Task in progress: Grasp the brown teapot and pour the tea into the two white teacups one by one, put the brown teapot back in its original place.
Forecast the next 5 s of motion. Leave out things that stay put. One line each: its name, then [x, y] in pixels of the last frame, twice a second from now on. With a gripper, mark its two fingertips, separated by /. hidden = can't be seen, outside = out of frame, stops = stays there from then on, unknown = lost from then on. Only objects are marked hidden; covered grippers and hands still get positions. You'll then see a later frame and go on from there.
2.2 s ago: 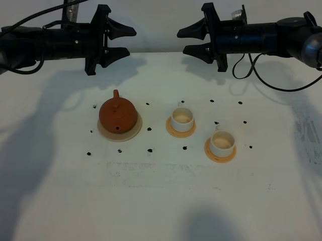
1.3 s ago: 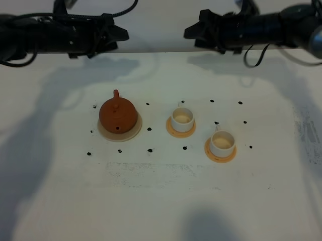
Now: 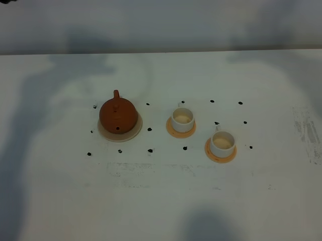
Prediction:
left gripper: outside [62, 30]/[52, 34] [64, 45]/[54, 48] [64, 46]/[54, 49] [66, 48]/[54, 52] [74, 61]/[57, 70] [76, 59]/[59, 68] [79, 47]/[61, 57] [92, 44]/[77, 49] [106, 59]/[107, 59] [109, 74]/[123, 74]

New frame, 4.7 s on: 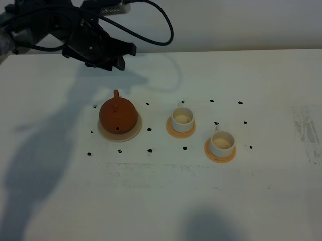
brown teapot: [118, 114] [118, 114] [118, 114] [118, 114] [118, 114] [118, 114] [117, 114] [116, 115] [115, 115] [113, 117] [111, 118]
left gripper: [109, 70]/[122, 69] [110, 77]/[123, 77] [110, 85]/[123, 84] [111, 93]/[124, 92] [110, 96]/[123, 95] [109, 98]/[121, 97] [105, 97]/[118, 97] [102, 97]/[113, 98] [98, 97]/[109, 99] [94, 98]/[105, 101] [89, 101]/[101, 104]

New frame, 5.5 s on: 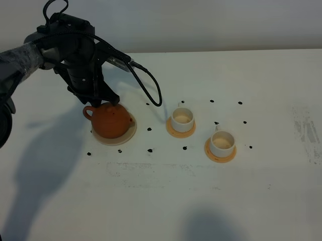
brown teapot: [110, 120] [109, 119] [109, 119] [109, 119] [109, 119] [109, 119] [108, 119] [106, 120] [103, 121] stops
round beige saucer: [114, 128] [114, 127] [114, 127] [114, 127] [114, 127] [114, 127] [113, 127] [111, 127] [108, 127] stops
left gripper: [85, 104]/[97, 107] [83, 104]/[95, 107] [82, 103]/[95, 107] [78, 96]/[90, 101] [74, 96]/[87, 99] [70, 97]/[84, 97] [69, 107]/[83, 106] [69, 116]/[83, 114] [68, 123]/[81, 121] [66, 126]/[80, 124] [61, 123]/[75, 123]

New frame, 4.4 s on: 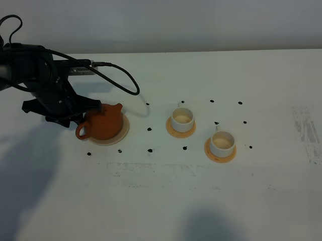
brown teapot: [102, 122] [102, 122] [102, 122] [102, 122] [102, 122] [102, 122] [102, 122] [102, 121] [102, 118] [111, 109] [130, 94]
left gripper: [67, 127]/[81, 124] [61, 124]/[76, 124] [59, 120]/[70, 119] [70, 129]/[79, 128] [79, 132]/[81, 129] [88, 134]/[83, 130] [89, 136]/[83, 132] [87, 136]/[82, 132] [86, 134]/[81, 130] [94, 123]/[91, 119] [111, 103]/[109, 99]

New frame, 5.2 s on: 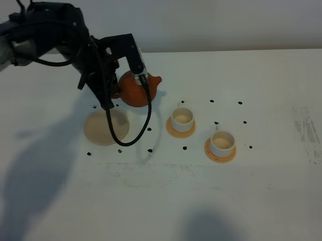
brown teapot: [137, 89] [153, 92] [156, 94] [155, 97] [156, 95] [158, 95] [160, 96] [160, 96] [159, 94] [161, 94] [161, 95]
left gripper: [117, 96]/[115, 92] [132, 93]/[131, 89] [135, 92]/[134, 88] [134, 93]/[134, 89] [136, 90]/[136, 86] [138, 88]/[139, 84] [141, 87]/[143, 83] [143, 86]/[144, 82] [141, 84]/[143, 80] [143, 84]/[145, 80] [145, 83]/[146, 79]

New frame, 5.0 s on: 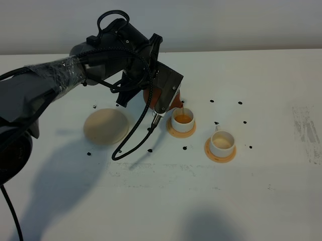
left gripper: [145, 83]/[146, 79] [145, 83]/[146, 79] [144, 83]/[146, 79] [144, 83]/[146, 79] [145, 82]/[147, 78] [146, 80]/[148, 76] [147, 80]/[149, 76] [148, 79]/[150, 75] stops

